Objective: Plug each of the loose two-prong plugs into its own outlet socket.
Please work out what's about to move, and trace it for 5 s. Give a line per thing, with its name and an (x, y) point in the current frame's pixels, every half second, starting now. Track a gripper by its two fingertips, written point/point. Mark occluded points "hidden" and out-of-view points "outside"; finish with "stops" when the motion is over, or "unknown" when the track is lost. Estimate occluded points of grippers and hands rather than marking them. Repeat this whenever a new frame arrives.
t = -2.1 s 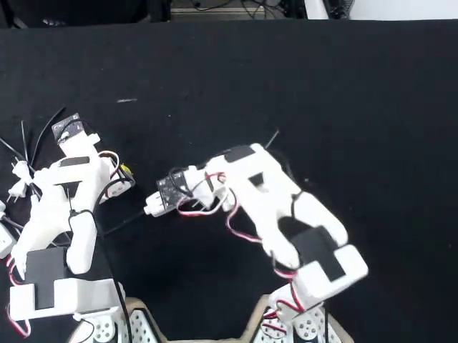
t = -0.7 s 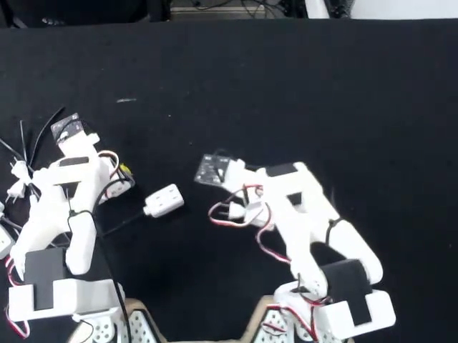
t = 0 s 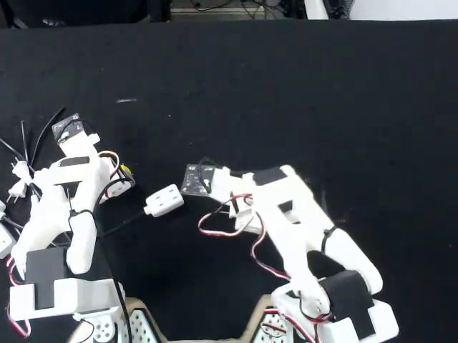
white two-prong plug: (239, 211) hidden hidden hidden hidden hidden hidden hidden hidden hidden (173, 196)
left gripper: (107, 182)/(132, 176) (107, 182)/(132, 176) (107, 182)/(132, 175) (107, 182)/(132, 175) (107, 179)/(134, 173) (107, 175)/(139, 168) (107, 171)/(143, 164) (112, 174)/(147, 170) (126, 177)/(160, 179) stops
right gripper: (239, 219)/(245, 203) (238, 217)/(241, 207) (229, 208)/(233, 200) (220, 200)/(224, 194) (206, 199)/(210, 192) (188, 201)/(192, 195) (170, 203)/(175, 197) (165, 204)/(169, 198) (167, 202)/(172, 197) (168, 202)/(172, 196) (171, 200)/(176, 193)

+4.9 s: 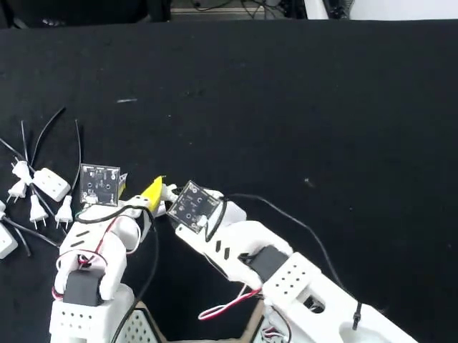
left gripper: (127, 174)/(162, 177) (129, 179)/(163, 182) (129, 180)/(164, 182) (130, 180)/(164, 182) (122, 180)/(156, 179) (116, 179)/(151, 177) (116, 179)/(150, 177) (116, 179)/(150, 177) (116, 179)/(150, 177) (116, 179)/(150, 177) (121, 180)/(154, 179)
right gripper: (170, 199)/(175, 191) (175, 204)/(180, 197) (187, 207)/(192, 201) (209, 204)/(213, 198) (220, 198)/(224, 192) (217, 191)/(222, 185) (217, 191)/(222, 185) (220, 193)/(225, 187) (220, 189)/(225, 184) (200, 188)/(205, 182) (183, 190)/(187, 184)

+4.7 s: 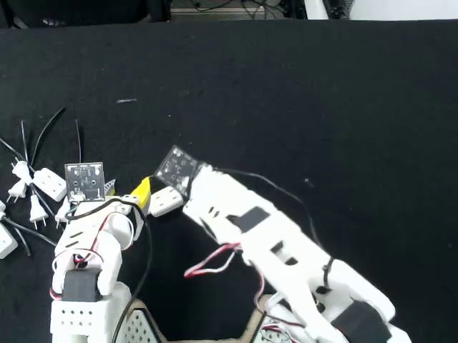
left gripper: (115, 179)/(150, 177) (124, 180)/(157, 181) (133, 180)/(165, 184) (131, 178)/(166, 180) (132, 176)/(167, 179) (132, 176)/(167, 179) (132, 176)/(167, 179) (132, 176)/(167, 179) (132, 178)/(167, 182) (119, 180)/(153, 179) (104, 178)/(138, 172)
right gripper: (188, 188)/(192, 182) (179, 191)/(184, 185) (171, 194)/(176, 188) (171, 199)/(175, 193) (173, 200)/(179, 191) (174, 200)/(180, 191) (174, 200)/(180, 191) (174, 201)/(180, 192) (173, 200)/(179, 191) (172, 198)/(179, 187) (175, 200)/(181, 191)

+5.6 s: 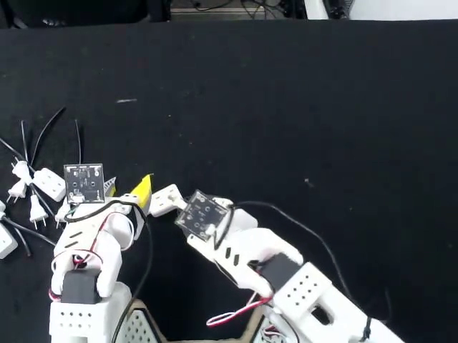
white outlet socket with black cord: (164, 201) (164, 201) (164, 201) (164, 201) (164, 201) (164, 201) (164, 201) (164, 201) (171, 205) (178, 209) (185, 214)
white two-prong plug: (183, 205) (170, 210) (174, 203) (175, 204) (176, 207) (189, 186) (182, 198) hidden hidden hidden hidden
left gripper: (115, 177)/(150, 174) (127, 177)/(161, 177) (129, 175)/(163, 177) (129, 175)/(164, 177) (130, 177)/(165, 179) (105, 177)/(139, 172) (106, 178)/(140, 172) (114, 187)/(145, 180) (120, 193)/(147, 187) (125, 200)/(149, 195) (130, 206)/(151, 202)
right gripper: (178, 208)/(184, 199) (167, 214)/(172, 205) (169, 206)/(174, 197) (169, 206)/(175, 197) (171, 209)/(177, 200) (185, 191)/(190, 182) (180, 201)/(185, 194) (198, 186)/(204, 181) (208, 184)/(214, 180) (219, 183)/(225, 178) (229, 182)/(235, 177)

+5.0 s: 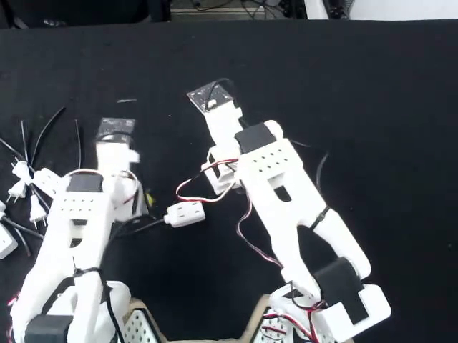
white outlet socket with black cord: (185, 214) (189, 211) (193, 208) stops
white two-prong plug: hidden hidden hidden hidden (222, 186) (209, 202) stops
left gripper: (130, 206)/(151, 202) (127, 215)/(146, 212) (125, 223)/(141, 222) (120, 233)/(133, 232) (114, 245)/(122, 243) (114, 242)/(122, 239) (113, 241)/(119, 238) stops
right gripper: (229, 182)/(235, 177) (232, 181)/(238, 177) (235, 180)/(241, 176) (232, 183)/(238, 178) (219, 189)/(225, 184) (206, 204)/(212, 199) stops

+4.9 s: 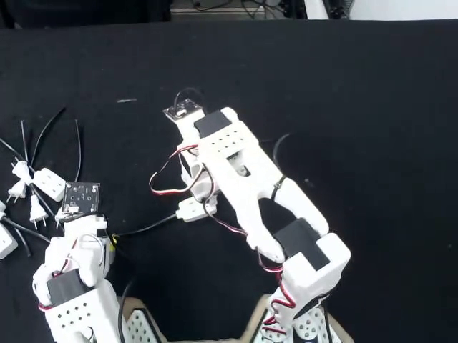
white two-prong plug: (210, 202) (210, 202) (210, 202) (211, 203) (210, 198) (208, 192) (208, 190) (210, 191) stops
right gripper: (207, 204)/(213, 199) (207, 204)/(213, 199) (207, 204)/(213, 199) (208, 205)/(214, 200) (207, 200)/(213, 195) (205, 194)/(210, 189) (205, 192)/(211, 187) (207, 193)/(213, 188) stops

